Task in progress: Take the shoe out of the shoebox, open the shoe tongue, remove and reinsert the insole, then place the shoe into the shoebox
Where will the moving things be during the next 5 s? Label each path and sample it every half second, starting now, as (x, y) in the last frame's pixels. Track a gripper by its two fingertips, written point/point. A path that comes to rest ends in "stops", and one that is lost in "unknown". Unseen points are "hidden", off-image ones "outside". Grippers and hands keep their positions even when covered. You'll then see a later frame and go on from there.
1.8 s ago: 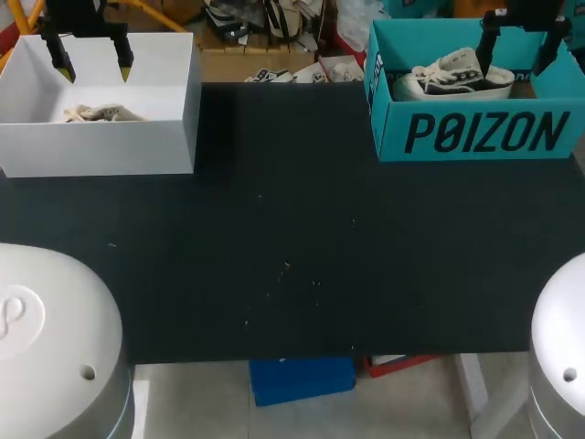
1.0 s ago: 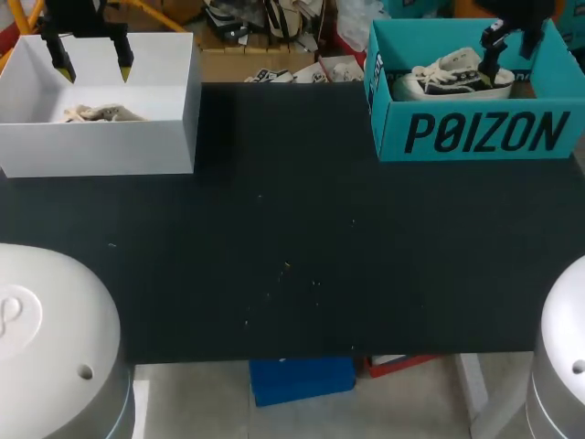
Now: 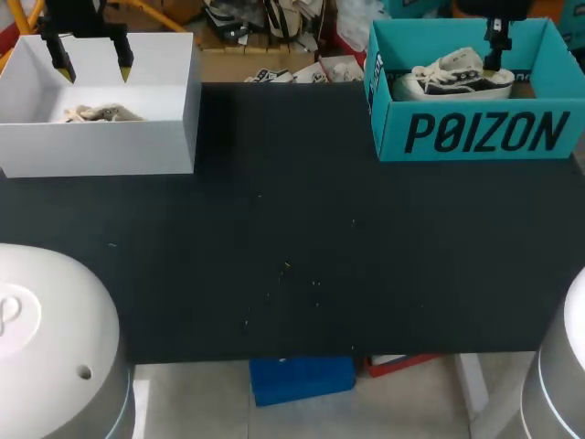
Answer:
black and white canvas sneaker: (454, 84) (454, 84) (454, 84) (454, 84) (454, 84) (454, 84) (454, 84) (454, 84) (460, 76) (473, 55) (486, 34)
robot's right gripper: (484, 75)/(488, 43) (474, 74)/(473, 45) (472, 78)/(469, 54) (467, 77)/(464, 58) (466, 83)/(464, 70) (465, 91)/(463, 81) (462, 102)/(460, 92) (459, 97)/(459, 96) (463, 88)/(463, 88) (478, 69)/(478, 68) (494, 41)/(494, 40)

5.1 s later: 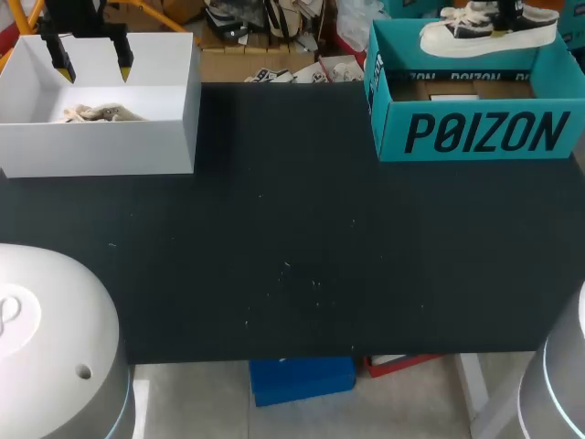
black and white canvas sneaker: (489, 29) (455, 13) (400, 37) (344, 102) (319, 137) (293, 173) (279, 199) (273, 219) (271, 229) stops
robot's right gripper: (495, 34)/(495, 34) (457, 21)/(457, 20) (400, 47)/(400, 47) (345, 114)/(345, 113) (306, 162)/(306, 162) (289, 192)/(289, 191) (280, 209)/(280, 208) (272, 233)/(272, 232) (271, 251)/(274, 235) (271, 239)/(278, 197) (280, 217)/(284, 173)

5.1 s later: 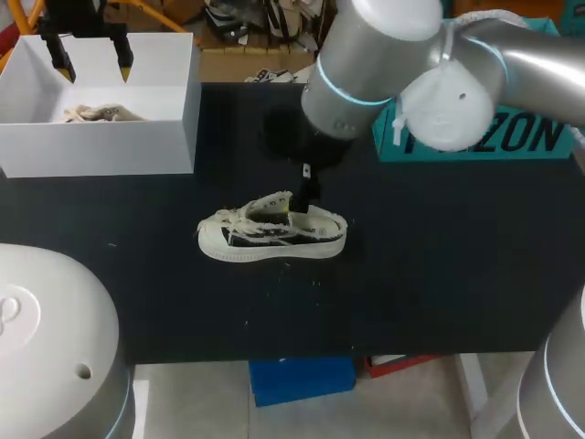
robot's right gripper: (287, 211)/(289, 168) (305, 206)/(305, 163) (306, 206)/(306, 164) (306, 207)/(307, 164) (310, 212)/(308, 170) (314, 223)/(314, 182) (321, 239)/(323, 201) (324, 242)/(326, 205) (328, 245)/(329, 210) (324, 248)/(325, 214) (317, 255)/(319, 221)

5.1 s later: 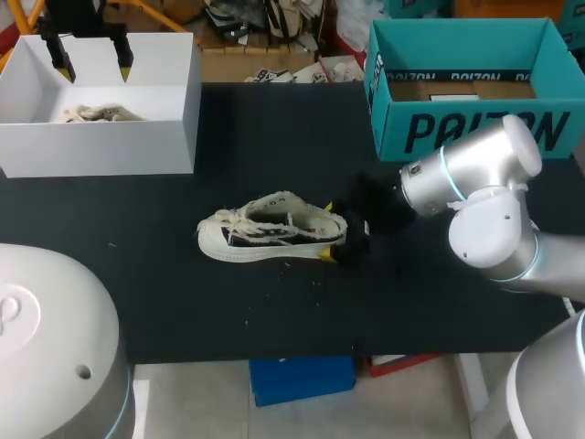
robot's left gripper: (75, 79)/(122, 79) (75, 79)/(122, 79) (75, 79)/(122, 79) (94, 95)/(144, 95) (126, 112)/(177, 112) (149, 124)/(199, 123) (204, 158)/(253, 166) (234, 185)/(281, 200) (252, 197)/(295, 215) (253, 204)/(294, 223) (257, 209)/(285, 222)

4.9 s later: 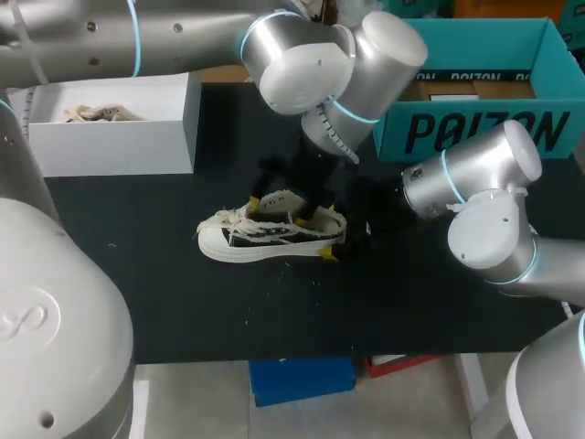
robot's left gripper: (255, 207)/(288, 222) (267, 217)/(271, 219) (272, 212)/(273, 212) (264, 197)/(265, 198) (246, 198)/(247, 198) (231, 204)/(232, 205) (225, 211)/(226, 211) (217, 211)/(232, 213) (228, 181)/(244, 188) (265, 180)/(265, 180) (267, 180)/(267, 180)

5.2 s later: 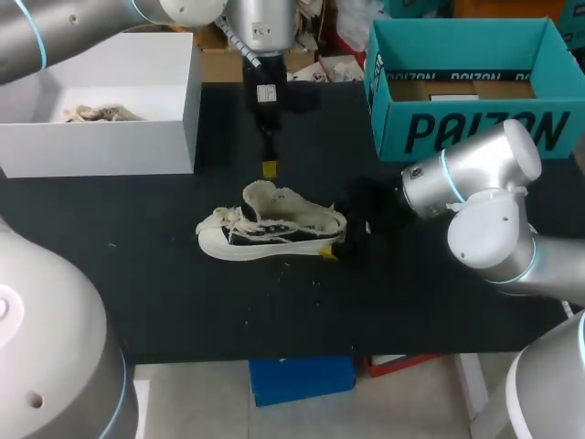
robot's left gripper: (272, 177)/(272, 177) (276, 188)/(276, 188) (280, 197)/(280, 197) (282, 208)/(282, 208) (281, 223)/(281, 223) (284, 232)/(284, 232) (288, 241)/(288, 241) (289, 245)/(289, 245) (289, 244)/(289, 250) stops

